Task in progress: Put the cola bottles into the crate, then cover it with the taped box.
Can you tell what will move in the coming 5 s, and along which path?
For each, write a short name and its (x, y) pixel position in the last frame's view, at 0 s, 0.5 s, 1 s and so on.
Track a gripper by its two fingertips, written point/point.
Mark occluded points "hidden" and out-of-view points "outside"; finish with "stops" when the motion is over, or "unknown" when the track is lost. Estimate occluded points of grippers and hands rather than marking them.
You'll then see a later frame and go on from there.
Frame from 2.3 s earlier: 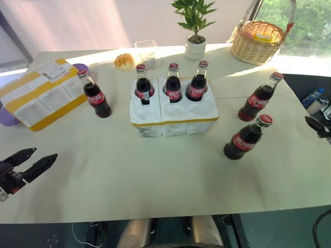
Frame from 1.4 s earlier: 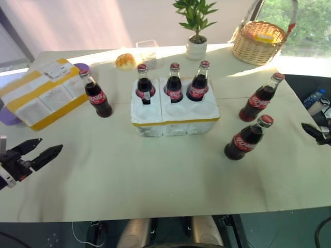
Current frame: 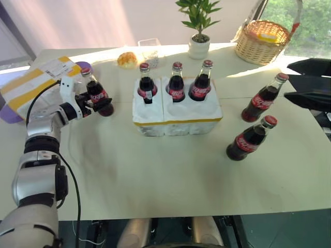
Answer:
glass cola bottle: (97, 96) (96, 84) (128, 72) (141, 81) (149, 96) (148, 101) stops
glass cola bottle: (248, 140) (248, 140) (248, 140) (248, 140) (248, 140) (248, 140) (248, 140) (248, 140) (250, 139) (254, 103) (220, 85)
left gripper: (100, 90)/(112, 99) (102, 85)/(110, 92) (135, 75)/(141, 85) (148, 83)/(153, 96) (153, 95)/(159, 112) (128, 77)/(132, 97) (128, 91)/(128, 115) (142, 105)/(142, 132) (145, 103)/(146, 130) (147, 103)/(150, 130) (147, 101)/(151, 127)
right gripper: (283, 95)/(287, 66) (271, 102)/(276, 76) (267, 107)/(274, 84) (268, 107)/(278, 86) (270, 107)/(283, 87) outside (265, 163)/(282, 146) (252, 156)/(270, 143) (238, 146)/(254, 138) (232, 110)/(246, 104) (198, 95)/(210, 88)

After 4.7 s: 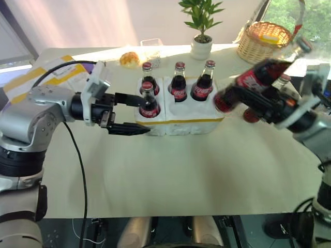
glass cola bottle: (256, 80) (195, 89) (188, 96) (182, 99) (179, 100) stops
glass cola bottle: (263, 101) (263, 101) (263, 101) (263, 101) (263, 101) (263, 101) (258, 99) (235, 90) (215, 89) (210, 97) (207, 100)
left gripper: (147, 102)/(151, 129) (146, 100)/(152, 126) (146, 99)/(152, 125) (147, 98)/(152, 125) (150, 100)/(154, 127) (151, 99)/(155, 126) (152, 98)/(156, 125) (151, 97)/(156, 124) (147, 96)/(153, 121) (135, 93)/(143, 116) (94, 90)/(106, 110)
right gripper: (231, 88)/(243, 83) (176, 100)/(189, 92) (185, 104)/(199, 93) (238, 118)/(258, 110) (258, 114)/(282, 112) (252, 106)/(273, 103) (245, 97)/(260, 92) (220, 89)/(233, 84) (199, 92)/(211, 86) (196, 105)/(208, 90) (215, 96)/(224, 77)

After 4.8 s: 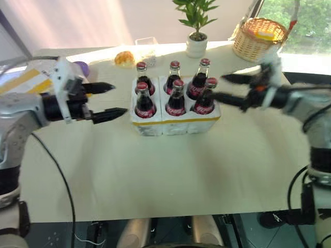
white foam box with yellow tape: (48, 92) (48, 92) (48, 92) (48, 92) (48, 92) (48, 92) (50, 92) (80, 103) (85, 107) (86, 106) (88, 100)
left gripper: (116, 87)/(128, 110) (62, 94)/(73, 112) (8, 102)/(18, 114) (8, 103)/(16, 114) (10, 103)/(17, 113) (12, 106)/(16, 111) (12, 112)/(15, 117) (41, 116)/(44, 121) (45, 119)/(50, 126) (46, 115)/(51, 123) (49, 109)/(53, 114)
right gripper: (211, 96)/(220, 77) (222, 98)/(229, 77) (232, 100)/(238, 76) (240, 94)/(249, 72) (250, 88)/(261, 67) (253, 83)/(266, 64) (250, 85)/(261, 67) (243, 94)/(253, 76) (240, 102)/(249, 83) (241, 103)/(251, 83) (245, 101)/(255, 82)

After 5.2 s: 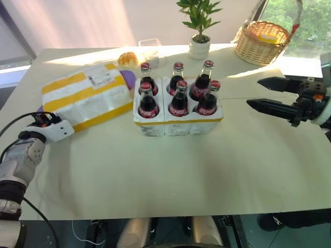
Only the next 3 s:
white foam box with yellow tape: (88, 97) (85, 82) (111, 34) (177, 57) (177, 68) (178, 79) (178, 85)
left gripper: (51, 107)/(54, 111) (40, 89)/(43, 94) (50, 40)/(53, 46) (115, 61)/(116, 68) (111, 69)/(115, 82) (106, 77)/(115, 96) (98, 95)/(108, 115)
right gripper: (246, 101)/(257, 82) (248, 105)/(259, 85) (247, 105)/(258, 86) (245, 106)/(256, 88) (246, 105)/(258, 88) (248, 105)/(259, 88) (249, 104)/(262, 87)

